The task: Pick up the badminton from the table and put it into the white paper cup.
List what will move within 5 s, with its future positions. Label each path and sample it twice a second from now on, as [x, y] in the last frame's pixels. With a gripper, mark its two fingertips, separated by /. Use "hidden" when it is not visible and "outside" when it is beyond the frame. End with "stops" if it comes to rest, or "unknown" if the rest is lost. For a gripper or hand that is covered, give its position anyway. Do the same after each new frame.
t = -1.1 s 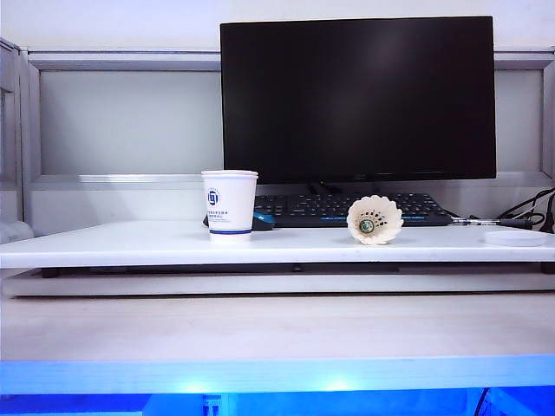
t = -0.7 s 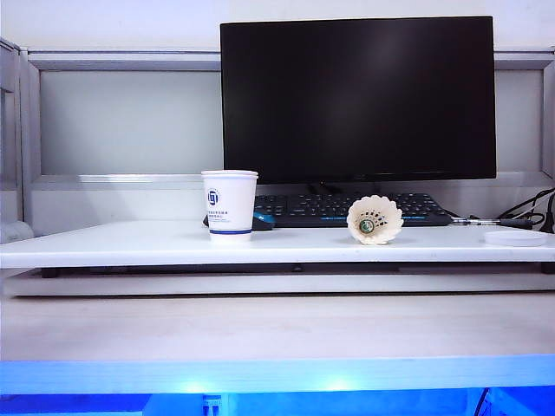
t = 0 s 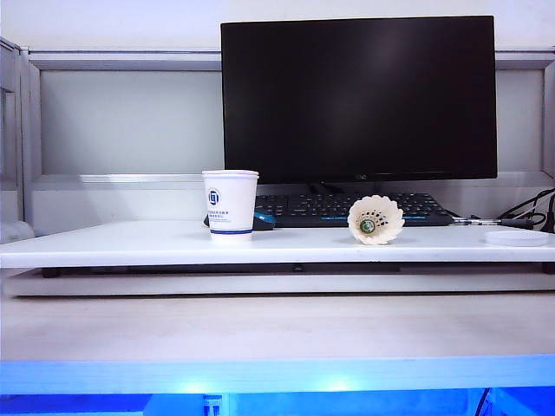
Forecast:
white badminton shuttlecock: [375, 220] [375, 220] [375, 220] [375, 220] [375, 220] [368, 196] [356, 154] [297, 81] [264, 101] [238, 158] [232, 192]
robot's right gripper: outside [529, 24]/outside [405, 126]/[463, 151] [384, 195]/[438, 216] [370, 217]/[419, 237] [390, 220]/[392, 221] [372, 160]/[374, 161] [310, 85]/[312, 86] [256, 107]/[258, 108] [252, 130]/[272, 148] [259, 118]/[260, 120]

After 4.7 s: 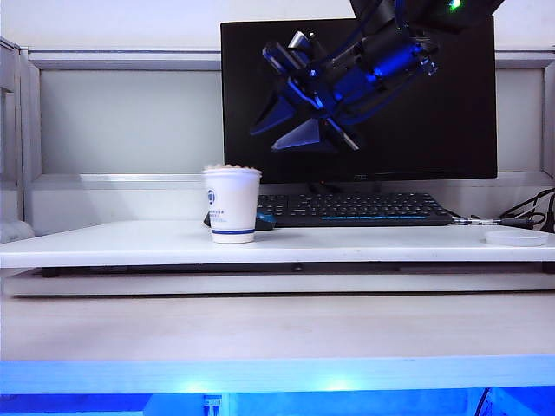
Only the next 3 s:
robot's right gripper: [251, 128]/[272, 147] [262, 115]/[264, 116] [341, 74]/[343, 74] [442, 14]/[444, 14] outside outside outside

